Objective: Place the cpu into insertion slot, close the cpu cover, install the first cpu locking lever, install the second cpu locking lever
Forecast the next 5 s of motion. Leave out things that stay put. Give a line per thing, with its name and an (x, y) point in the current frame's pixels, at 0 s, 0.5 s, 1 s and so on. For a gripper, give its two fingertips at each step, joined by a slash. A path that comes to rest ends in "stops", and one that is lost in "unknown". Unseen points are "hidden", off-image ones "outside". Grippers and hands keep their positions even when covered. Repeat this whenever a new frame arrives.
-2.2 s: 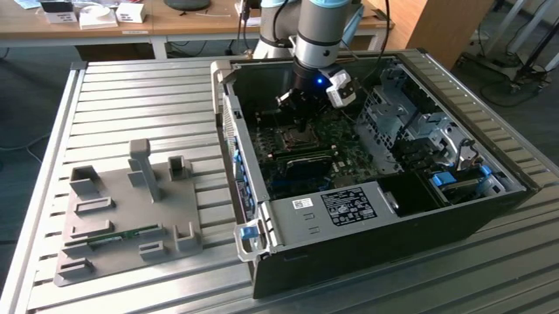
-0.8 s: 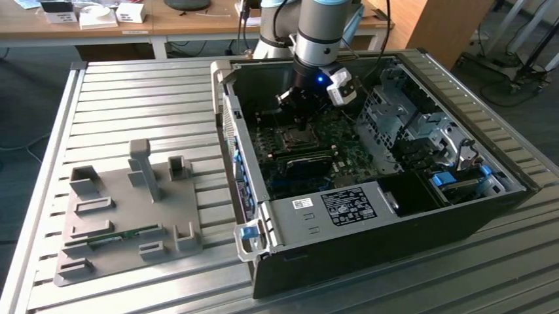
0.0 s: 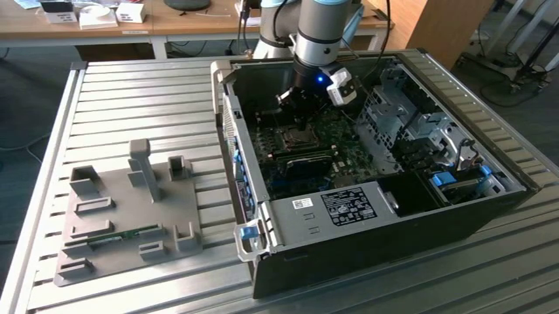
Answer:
gripper: (302, 127)/(302, 127) (302, 126)/(302, 126) (302, 125)/(302, 125) (299, 126)/(299, 126) (296, 126)/(296, 126) (297, 123)/(297, 123) (295, 123)/(295, 123) (289, 124)/(288, 124) stops

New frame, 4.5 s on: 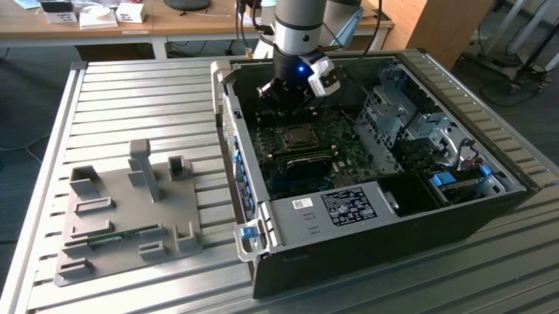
gripper: (287, 122)/(287, 122) (288, 122)/(287, 122) (284, 122)/(284, 122) (279, 123)/(279, 123) (275, 124)/(275, 124) (275, 124)/(275, 124) (272, 124)/(272, 124) (271, 124)/(271, 125) (271, 123)/(271, 123) (271, 122)/(271, 122) (269, 117)/(269, 117)

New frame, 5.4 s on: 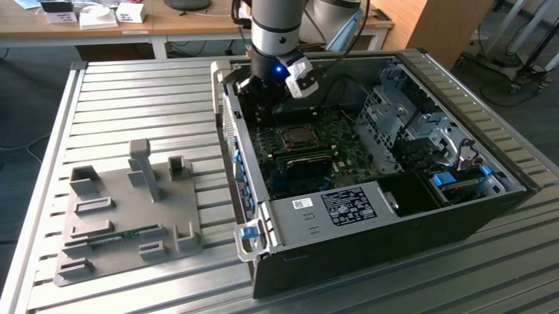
metal CPU locking lever: (272, 120) (272, 120) (272, 119) (272, 119) (272, 119) (274, 118) (279, 117) (286, 117) (292, 117) stops
gripper: (269, 115)/(268, 115) (268, 113)/(267, 113) (268, 112)/(267, 112) (267, 112)/(267, 112) (268, 111)/(268, 111) (271, 110)/(270, 110) (275, 109)/(275, 110) (283, 108)/(282, 109) (287, 108)/(287, 108) (289, 108)/(289, 108) (294, 108)/(294, 108)

